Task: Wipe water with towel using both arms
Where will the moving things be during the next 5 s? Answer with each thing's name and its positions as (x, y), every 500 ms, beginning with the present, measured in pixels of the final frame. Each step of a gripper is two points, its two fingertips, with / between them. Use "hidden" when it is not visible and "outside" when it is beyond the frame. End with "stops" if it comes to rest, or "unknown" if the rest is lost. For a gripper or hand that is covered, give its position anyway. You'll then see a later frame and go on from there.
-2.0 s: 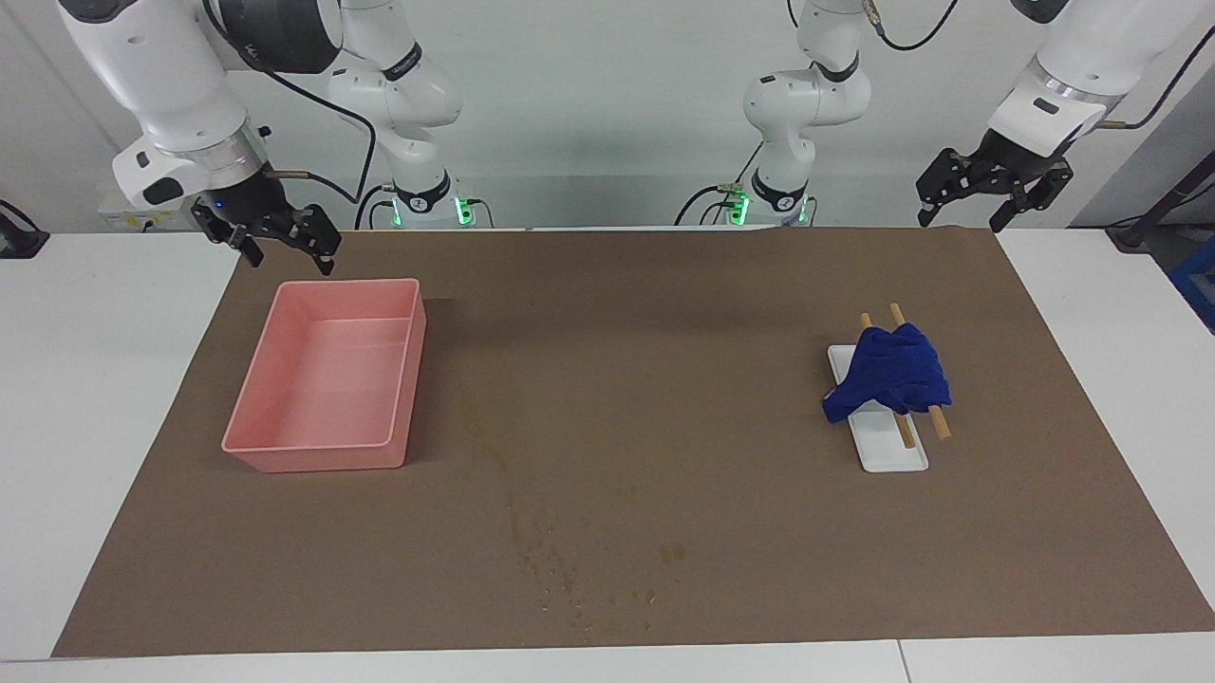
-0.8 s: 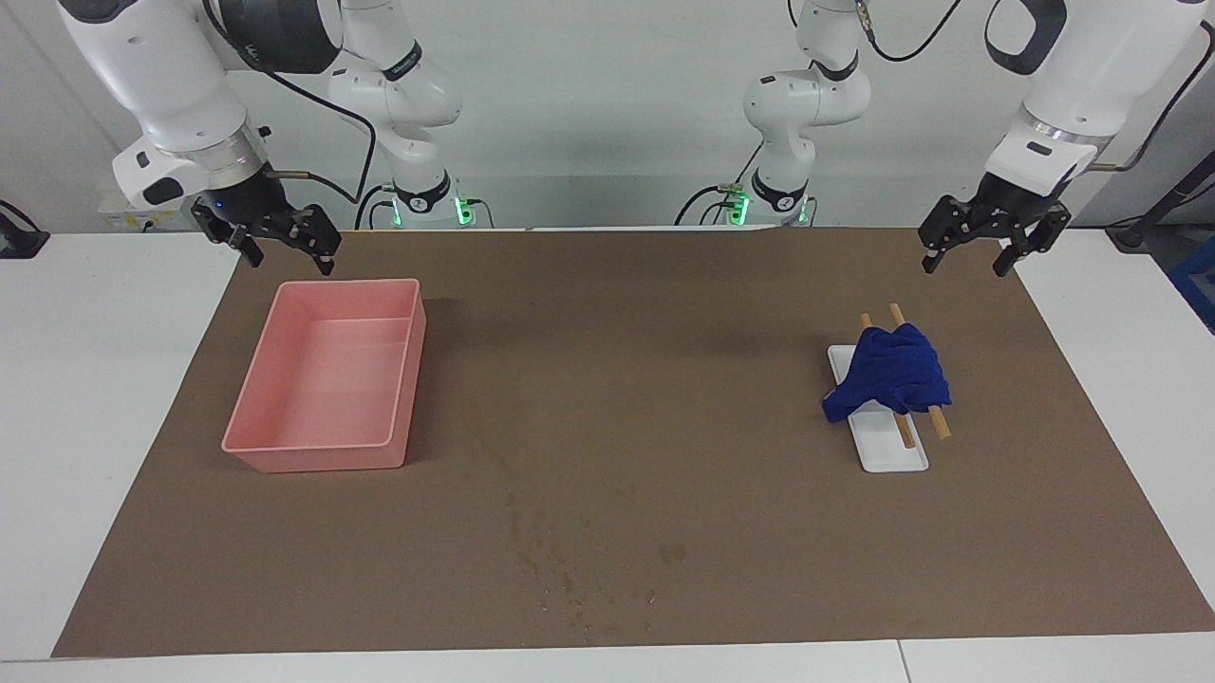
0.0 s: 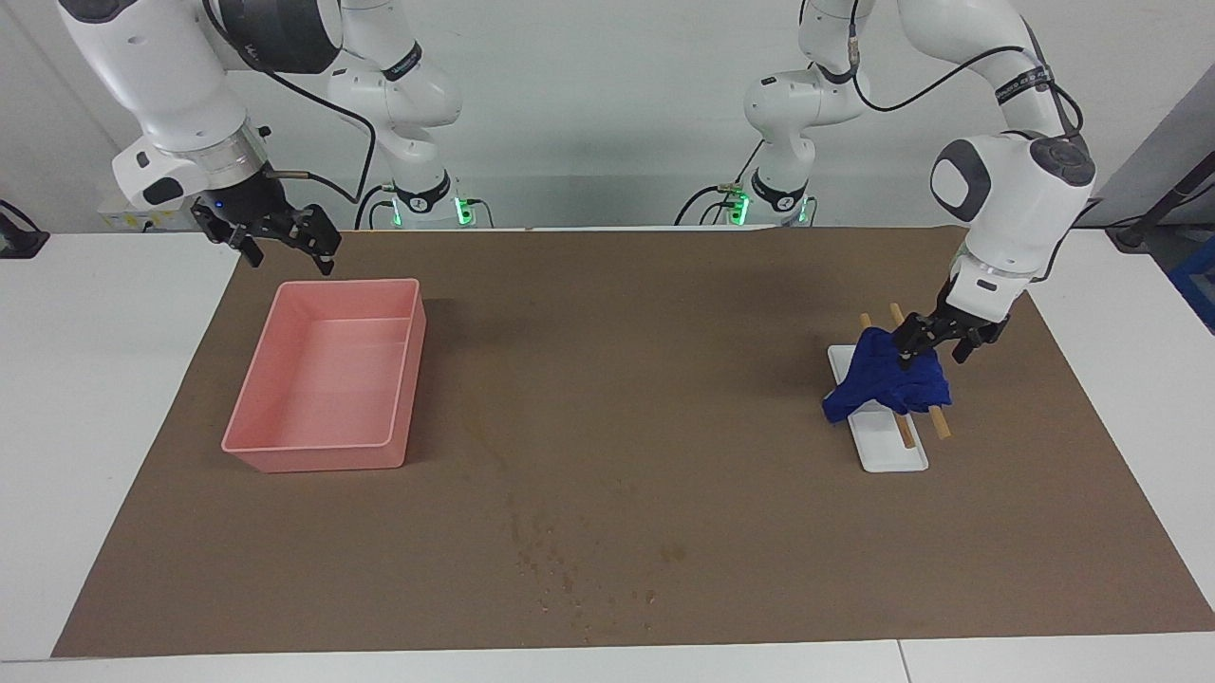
blue towel: (890, 374) (890, 376) (892, 376) (898, 372) (896, 356) (812, 330) (737, 305) (708, 290) (681, 277) (668, 273) (671, 281)
robot's left gripper: (906, 366)/(958, 359) (901, 375)/(937, 370) (917, 376)/(932, 374) (921, 370)/(932, 369) (922, 343)/(928, 341) (842, 313)/(844, 309) (754, 287)/(754, 282) (728, 270)/(726, 264) (704, 251)/(701, 243) (688, 248)/(686, 241) (691, 255)/(688, 248)
robot's right gripper: (260, 261)/(326, 269) (260, 261)/(326, 269) (260, 261)/(326, 269) (260, 261)/(326, 269) (260, 261)/(326, 269) (260, 261)/(326, 269) (260, 261)/(326, 269) (260, 261)/(326, 269) (260, 261)/(326, 269) (265, 258)/(331, 266) (348, 244)/(402, 259)

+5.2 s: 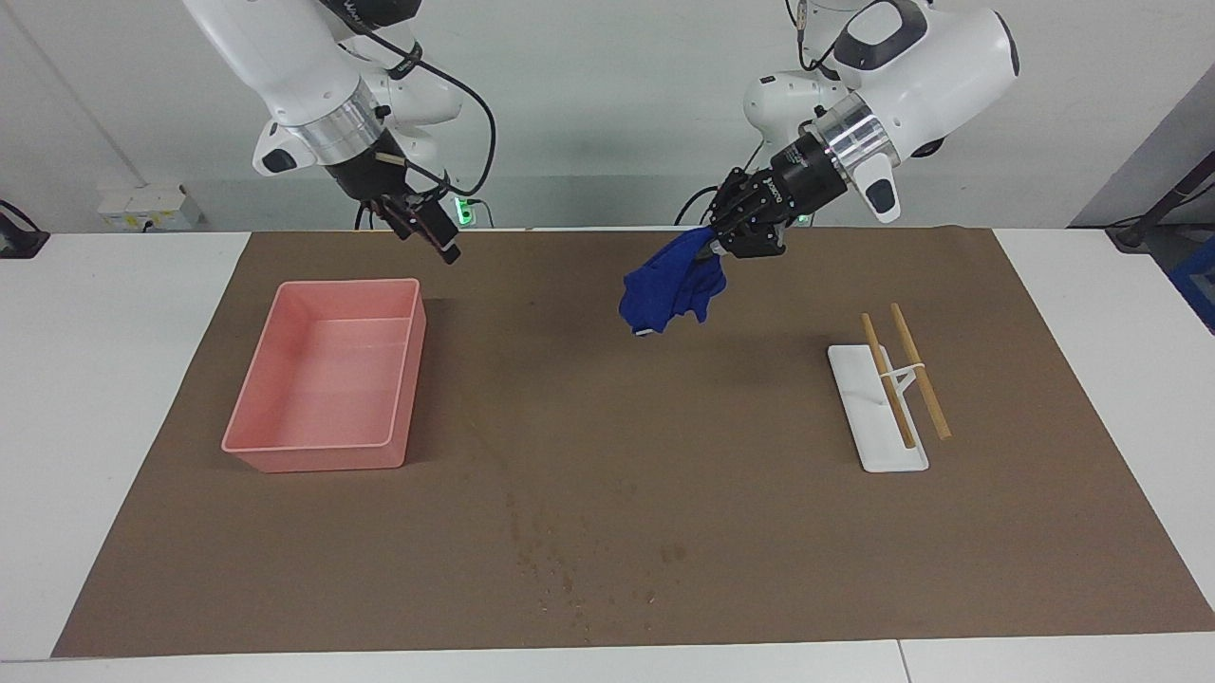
blue towel: (672, 285) (661, 286) (628, 282) (620, 285) (614, 289) (607, 293) (584, 333) (540, 410) (514, 458) (511, 477) (486, 442)
robot's left gripper: (693, 259)/(690, 252) (683, 258)/(679, 251) (636, 255)/(632, 247) (625, 250)/(621, 243) (626, 252)/(623, 245) (654, 268)/(639, 239) (791, 313)/(763, 279) (843, 315)/(855, 291) (883, 284)/(939, 279) (892, 247)/(957, 247) (896, 245)/(960, 244)
robot's right gripper: (409, 236)/(452, 258) (538, 252)/(560, 285) (599, 261)/(615, 300) (614, 269)/(623, 307) (623, 286)/(625, 298) (613, 294)/(614, 304) (592, 337)/(593, 345) (541, 415)/(546, 421) (516, 456)/(522, 462) (516, 472)/(523, 477) (486, 423)/(494, 428)

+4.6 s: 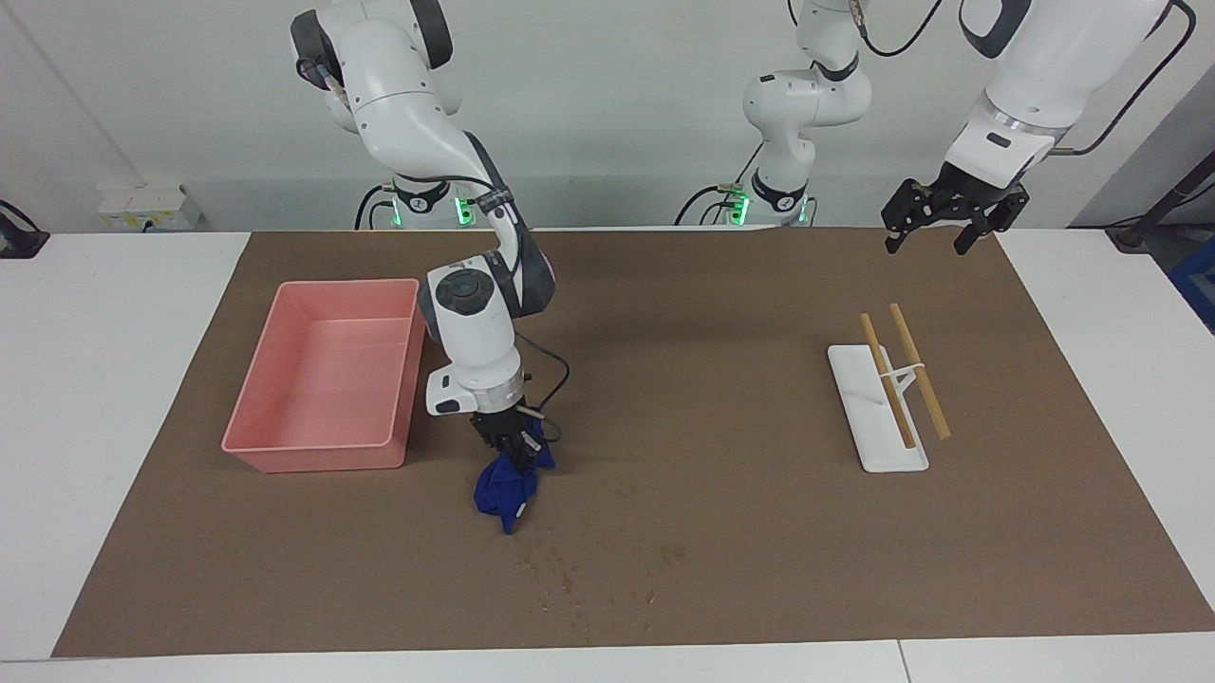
blue towel: (511, 480) (479, 430) (459, 378) (469, 326) (440, 300) (353, 315) (368, 346) (382, 373) stops
robot's right gripper: (512, 465)/(520, 470) (479, 413)/(487, 419) (459, 357)/(467, 363) (469, 313)/(476, 320) (439, 291)/(447, 297) (350, 310)/(359, 314) (353, 348)/(362, 351) (360, 349)/(391, 354) (308, 303)/(368, 309) (252, 249)/(320, 258) (256, 243)/(324, 251)

